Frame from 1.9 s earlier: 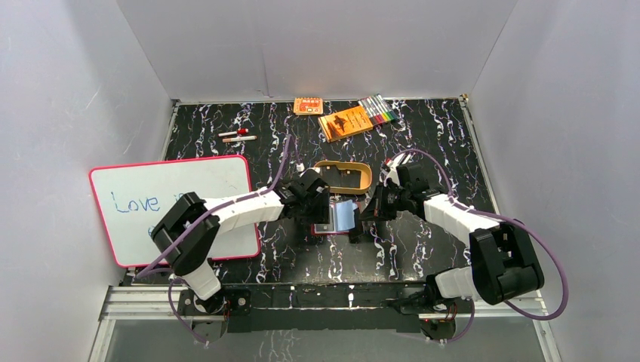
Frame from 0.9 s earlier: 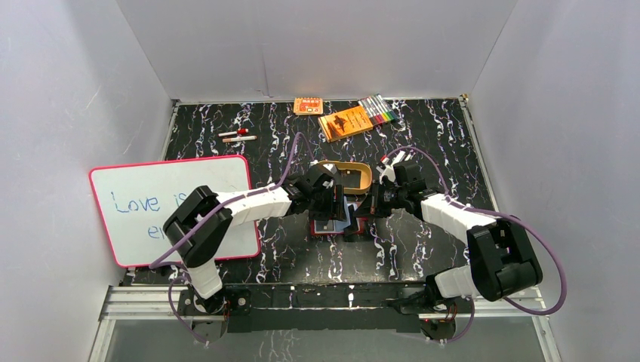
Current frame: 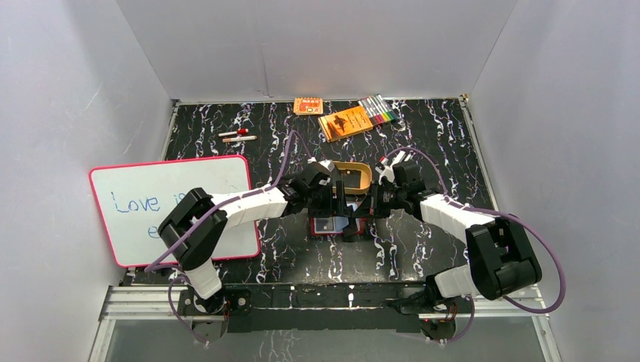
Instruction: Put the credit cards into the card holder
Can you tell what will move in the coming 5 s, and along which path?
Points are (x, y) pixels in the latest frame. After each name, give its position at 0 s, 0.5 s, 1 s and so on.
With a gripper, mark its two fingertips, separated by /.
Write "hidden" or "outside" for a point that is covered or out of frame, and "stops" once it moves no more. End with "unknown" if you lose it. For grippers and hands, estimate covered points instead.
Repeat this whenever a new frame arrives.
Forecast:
red card holder: (336, 219) (336, 219) (336, 219) (333, 218) (326, 217) stops
robot's left gripper: (329, 215)/(348, 214) (325, 214)/(345, 212) (329, 216)/(348, 214) (332, 215)/(349, 213) (336, 217)/(340, 217) (337, 217)/(338, 217) (313, 207)/(327, 206) (295, 215)/(309, 214) stops

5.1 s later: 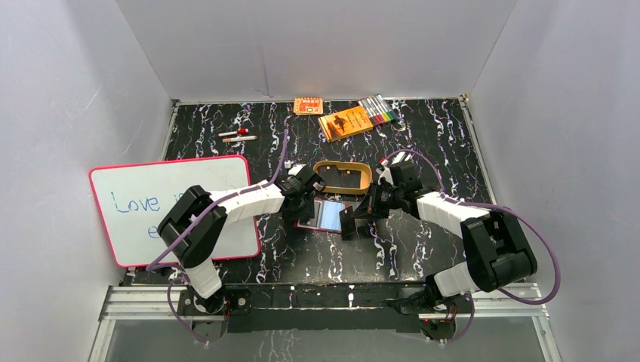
black credit card: (347, 223) (346, 225) (344, 228) (345, 227) (346, 225) (347, 228) (348, 227) (346, 228) (342, 225) (337, 223) (330, 222)
robot's left gripper: (294, 217)/(307, 216) (294, 217)/(307, 216) (295, 217)/(308, 216) (295, 217)/(308, 216) (295, 217)/(308, 216) (295, 217)/(308, 216) (295, 217)/(308, 216) (295, 217)/(308, 216) (295, 217)/(308, 216) (296, 207)/(313, 205) (300, 203)/(318, 202)
robot's right gripper: (353, 215)/(353, 215) (354, 218)/(354, 218) (350, 221)/(350, 221) (352, 215)/(352, 215) (352, 217)/(352, 217) (353, 221)/(353, 221) (354, 220)/(354, 220) (352, 221)/(352, 221) (345, 220)/(345, 220) (341, 216)/(341, 216) (334, 213)/(334, 213)

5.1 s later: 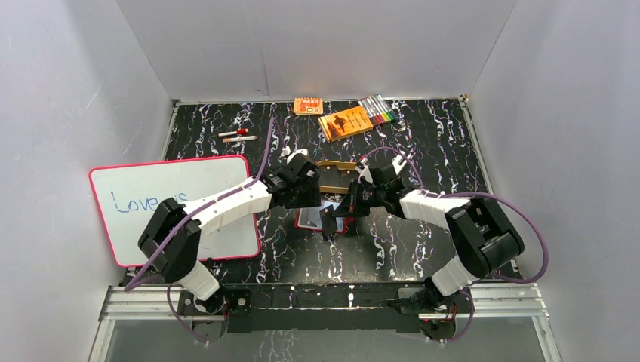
robot's left gripper: (300, 204)/(318, 202) (299, 207)/(313, 206) (291, 217)/(302, 216) (293, 221)/(304, 219) (286, 221)/(296, 219) stops

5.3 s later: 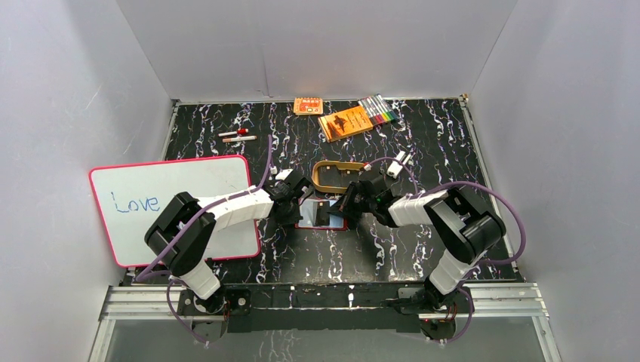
robot's left gripper: (291, 222)/(293, 221) (291, 222)/(294, 221) (291, 222)/(294, 221) (291, 222)/(294, 222) (291, 222)/(294, 222) (293, 222)/(296, 221) (293, 221)/(296, 221) (287, 211)/(302, 209) (292, 205)/(308, 203) stops
robot's right gripper: (329, 210)/(329, 210) (330, 209)/(330, 209) (329, 210)/(329, 210) (325, 210)/(325, 210) (319, 212)/(321, 213) (313, 213)/(319, 216) (311, 212)/(322, 216) (333, 179)/(347, 184) (335, 168)/(348, 173) (331, 171)/(343, 175) (335, 174)/(340, 175)

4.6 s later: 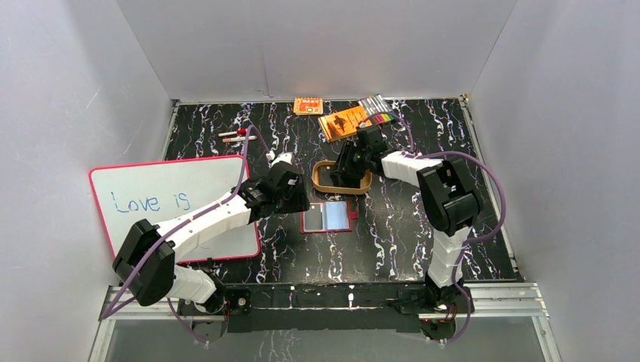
black credit card: (347, 179) (346, 180) (346, 180) (347, 180) (349, 179) (353, 168) (358, 157) (353, 197) (351, 221) stops
robot's left gripper: (292, 206)/(308, 204) (292, 206)/(308, 204) (292, 206)/(307, 204) (292, 207)/(307, 206) (292, 207)/(307, 206) (292, 207)/(307, 206) (289, 206)/(304, 203) (294, 207)/(309, 205) (304, 214)/(317, 213) (307, 219)/(319, 217) (307, 221)/(318, 219)
robot's right gripper: (332, 171)/(342, 175) (336, 173)/(339, 175) (333, 175)/(339, 177) (335, 177)/(337, 177) (340, 175)/(340, 175) (340, 169)/(340, 169) (346, 158)/(346, 158) (351, 181)/(351, 181) (356, 214)/(356, 214) stops

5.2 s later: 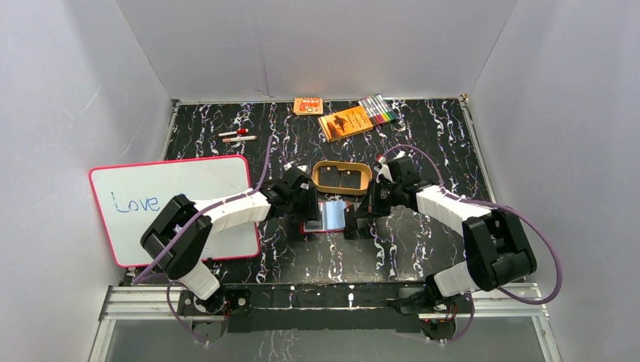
black credit card: (350, 222) (356, 219) (362, 213) (365, 209) (358, 214) (348, 225) (348, 229) (347, 229) (345, 231) (340, 227) (336, 224)
robot's left gripper: (308, 220)/(321, 218) (312, 215)/(327, 214) (324, 217)/(343, 221) (326, 216)/(335, 219) (327, 215)/(330, 215) (326, 215)/(329, 216) (326, 215)/(328, 216) (325, 216)/(327, 216) (324, 216)/(328, 217) (317, 211)/(333, 214) (309, 205)/(326, 206)
robot's right gripper: (355, 215)/(355, 215) (361, 208)/(361, 208) (368, 205)/(368, 205) (371, 205)/(371, 205) (365, 213)/(365, 213) (354, 221)/(354, 221) (354, 223)/(354, 223) (354, 223)/(354, 223) (351, 224)/(351, 224) (348, 221)/(348, 221) (338, 218)/(338, 218)

